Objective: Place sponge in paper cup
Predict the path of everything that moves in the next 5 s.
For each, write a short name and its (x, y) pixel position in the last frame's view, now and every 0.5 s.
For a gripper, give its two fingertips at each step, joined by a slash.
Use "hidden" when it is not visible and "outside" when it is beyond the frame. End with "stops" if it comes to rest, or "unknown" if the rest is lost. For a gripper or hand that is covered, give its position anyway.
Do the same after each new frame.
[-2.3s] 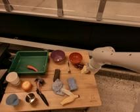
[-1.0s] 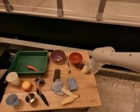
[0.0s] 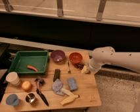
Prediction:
blue sponge: (72, 84) (72, 84) (72, 84) (72, 84) (72, 84) (72, 84) (73, 84) (70, 83) (65, 74) (62, 68) (62, 67)
robot's right gripper: (83, 72)/(94, 72) (76, 74)/(87, 72) (69, 76)/(80, 73) (70, 77)/(80, 75) (70, 79)/(80, 78) (70, 81)/(79, 80) (73, 81)/(75, 81) (72, 80)/(73, 80) (70, 73)/(71, 73) (65, 63)/(65, 63) (65, 63)/(66, 63)

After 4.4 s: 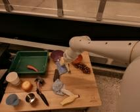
blue sponge: (61, 68) (62, 67) (58, 64) (46, 58) (33, 58) (27, 59) (20, 63) (15, 63) (11, 64) (8, 67) (5, 69)
robot's right gripper: (65, 63)/(66, 63) (65, 63)/(65, 63) (63, 60)/(64, 59) (49, 53)/(50, 53) (32, 54)/(33, 53) (30, 54)/(31, 54) (23, 57)/(24, 57) (17, 58)/(18, 57) (14, 59)/(14, 58) (8, 62)/(9, 61) (7, 64)/(7, 64)

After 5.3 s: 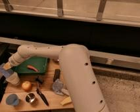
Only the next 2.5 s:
blue sponge: (6, 71) (7, 71) (8, 72) (9, 73) (10, 74) (13, 76)
robot's right gripper: (7, 66)/(8, 65) (10, 66)/(11, 66) (11, 68)/(12, 67) (10, 70)/(14, 68) (8, 73)/(20, 66) (9, 72)/(21, 65)

